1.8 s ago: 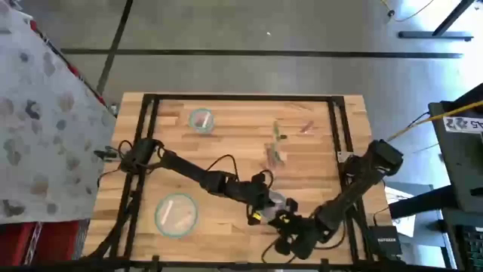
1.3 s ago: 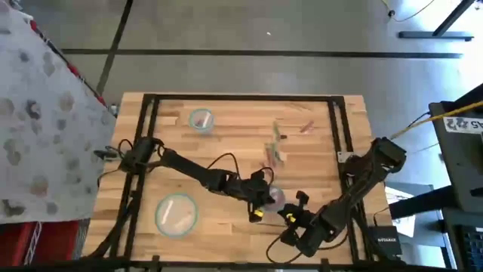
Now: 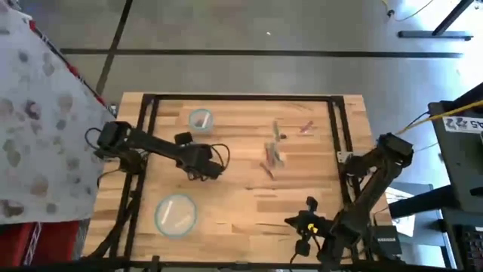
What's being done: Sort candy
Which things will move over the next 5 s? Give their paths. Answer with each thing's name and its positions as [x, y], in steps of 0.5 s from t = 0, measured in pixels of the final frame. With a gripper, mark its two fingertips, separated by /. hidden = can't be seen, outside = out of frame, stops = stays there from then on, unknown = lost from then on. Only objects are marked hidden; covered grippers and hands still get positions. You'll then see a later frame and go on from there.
large clear plastic container: [177, 215] [177, 215] [177, 215] [195, 219] [215, 220] [228, 214] [238, 205] [242, 201] [248, 202] stops
large teal-rimmed lid: [176, 215] [176, 215] [176, 215] [195, 220] [215, 220] [228, 213] [238, 204] [241, 199] [247, 200] stops
robot's left gripper: [189, 153]/[189, 153] [185, 146]/[185, 146] [175, 190]/[175, 190] [187, 217]/[187, 217] [232, 207]/[232, 207] [228, 225]/[228, 225] [242, 208]/[242, 208] [247, 206]/[247, 206] [248, 207]/[248, 207] stops
robot's right gripper: [285, 220]/[285, 220] [284, 218]/[284, 218] [271, 217]/[271, 217] [268, 223]/[268, 223] [271, 228]/[271, 228] [258, 230]/[258, 223] [274, 234]/[273, 226] [265, 220]/[265, 213] [262, 222]/[260, 215] [265, 221]/[263, 214] [272, 179]/[275, 173]

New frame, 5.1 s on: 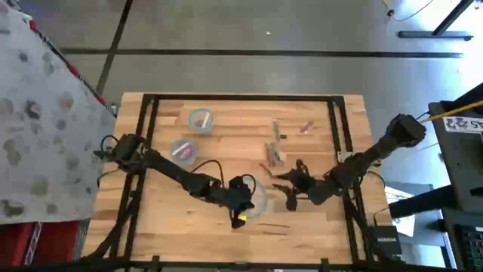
robot's right gripper: [272, 185]/[274, 178] [265, 232]/[263, 225] [272, 195]/[274, 188] [264, 217]/[263, 210] [257, 223]/[256, 216] [261, 214]/[261, 207] [273, 177]/[276, 171] [276, 229]/[274, 222] [265, 203]/[267, 196] [267, 212]/[268, 205] [261, 229]/[258, 222]

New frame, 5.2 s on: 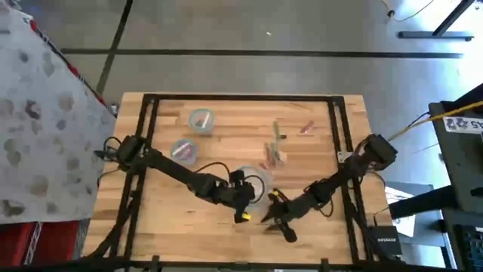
large clear plastic container: [251, 191] [251, 190] [249, 190] [236, 186] [223, 193] [229, 194] [235, 195] [241, 197] [243, 199] [240, 200] [235, 199]
large teal-rimmed lid: [251, 187] [251, 187] [249, 187] [235, 184] [223, 192] [228, 193] [234, 194] [240, 195] [244, 194] [241, 194] [238, 178]
robot's left gripper: [250, 197]/[250, 197] [254, 200]/[254, 200] [253, 190]/[253, 190] [244, 197]/[244, 197] [243, 196]/[243, 196] [231, 194]/[231, 194] [236, 196]/[236, 196] [243, 199]/[243, 199] [243, 200]/[243, 200] [242, 203]/[242, 203] [234, 189]/[234, 189]
robot's right gripper: [264, 232]/[262, 225] [274, 179]/[277, 173] [268, 224]/[267, 217] [262, 199]/[264, 192] [257, 215]/[257, 208] [245, 207]/[244, 201] [253, 234]/[249, 228] [251, 232]/[247, 227] [248, 220]/[245, 215] [246, 218]/[246, 218] [238, 202]/[238, 202]

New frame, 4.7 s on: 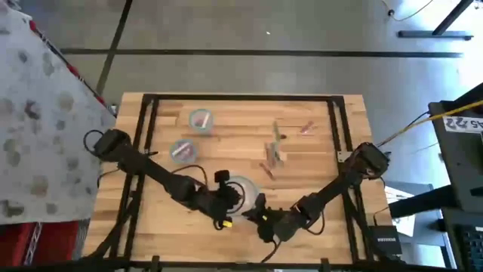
large clear plastic container: [239, 200] [233, 198] [234, 202] [235, 207] [234, 210] [234, 210] [235, 210] stops
large teal-rimmed lid: [239, 196] [237, 167] [234, 148] [232, 135] stops
dark red wrapped candy stick: [267, 171] [267, 171] [267, 171] [267, 171] [267, 171] [267, 171] [266, 173] [263, 179] [245, 202] [238, 206] [238, 206]
robot's left gripper: [242, 197]/[242, 197] [226, 190]/[226, 190] [215, 197]/[215, 197] [212, 198]/[212, 198] [209, 207]/[209, 207] [206, 206]/[206, 206] [218, 210]/[218, 210] [216, 215]/[216, 215] stops
robot's right gripper: [243, 216]/[243, 215] [238, 184]/[238, 184] [227, 154]/[227, 154] [232, 153]/[233, 143] [266, 184]/[268, 174] [271, 181]/[276, 174] [267, 177]/[272, 171] [267, 182]/[267, 182] [249, 204]/[249, 203] [249, 200]/[250, 188] [268, 172]/[275, 163]

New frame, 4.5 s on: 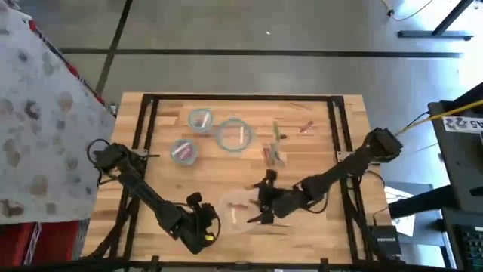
red wrapped candy stick: [266, 156] [263, 159] [259, 161] [257, 164] [258, 170] [261, 177] [263, 181] [258, 190] [250, 204] [241, 210] [240, 212]
green wrapped candy stick: [271, 154] [267, 157] [263, 159] [260, 162] [261, 169] [263, 175] stops
pink wrapped candy stick: [273, 156] [269, 158] [265, 159] [262, 162] [263, 168] stops
robot's right gripper: [249, 200]/[250, 188] [268, 172]/[275, 163] [263, 164]/[270, 157] [266, 173]/[266, 173] [272, 174]/[272, 174] [267, 183]/[267, 183] [272, 186]/[273, 182] [271, 186]/[271, 186] [258, 199]/[258, 199] [249, 209]/[249, 208] [251, 217]/[250, 206]

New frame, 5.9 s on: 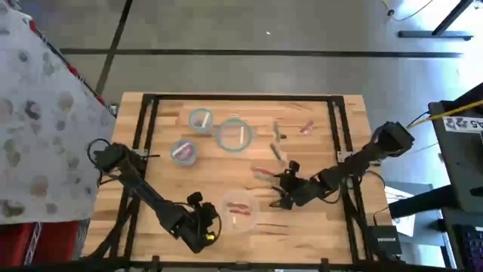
green wrapped candy stick: [263, 177] [263, 177] [265, 179] [262, 171] [253, 186] [243, 208] [241, 213] stops
robot's right gripper: [271, 187]/[273, 177] [271, 185]/[273, 177] [272, 184]/[273, 183] [270, 177]/[270, 176] [250, 202]/[250, 202] [246, 210]/[246, 209] [255, 206]/[254, 196] [271, 182]/[273, 172] [268, 178]/[271, 170] [269, 178]/[273, 172] [269, 174]/[269, 174]

